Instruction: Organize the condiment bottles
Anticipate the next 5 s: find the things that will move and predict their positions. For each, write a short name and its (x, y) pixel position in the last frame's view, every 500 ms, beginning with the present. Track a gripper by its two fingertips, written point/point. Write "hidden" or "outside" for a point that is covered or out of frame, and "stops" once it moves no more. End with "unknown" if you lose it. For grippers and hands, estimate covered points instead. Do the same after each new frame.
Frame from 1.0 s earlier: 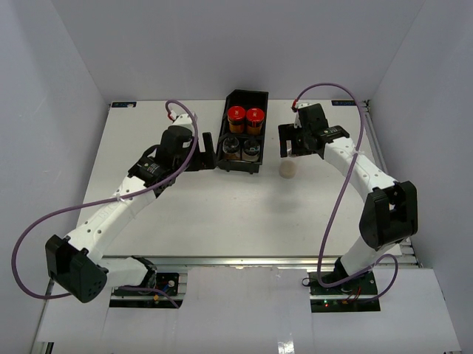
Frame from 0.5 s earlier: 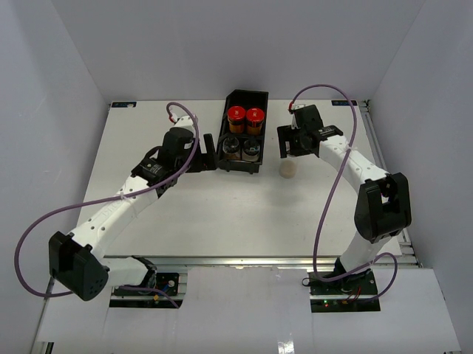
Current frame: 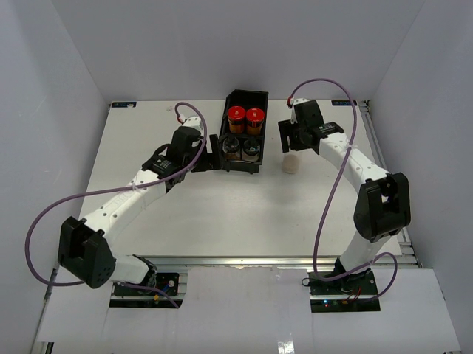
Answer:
clear bottle of pale seasoning: (292, 159) (284, 95) (276, 97) (268, 98) (263, 90) (258, 94) (254, 98) stops
robot's right gripper: (285, 146)/(303, 142) (276, 84)/(296, 79) (264, 85)/(282, 79) (257, 83)/(275, 76) (253, 72)/(270, 66) (248, 76)/(265, 70) (246, 85)/(261, 79) (244, 87)/(259, 82) (241, 88)/(256, 82) (240, 89)/(256, 83) (241, 92)/(256, 86)

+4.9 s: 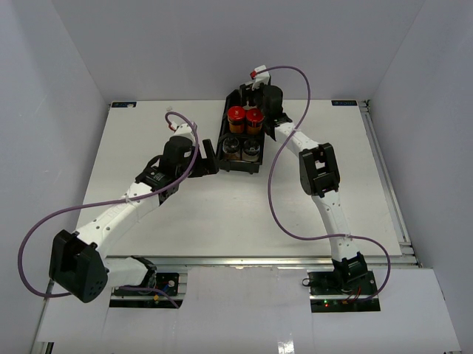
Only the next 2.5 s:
robot's left gripper: (197, 164)/(219, 162) (197, 163)/(218, 161) (197, 163)/(218, 161) (198, 151)/(220, 149) (191, 147)/(214, 147) (188, 175)/(209, 176)
robot's right gripper: (240, 89)/(256, 83) (239, 90)/(258, 83) (241, 93)/(260, 86) (250, 77)/(271, 68) (281, 102)/(305, 101) (288, 167)/(310, 165)

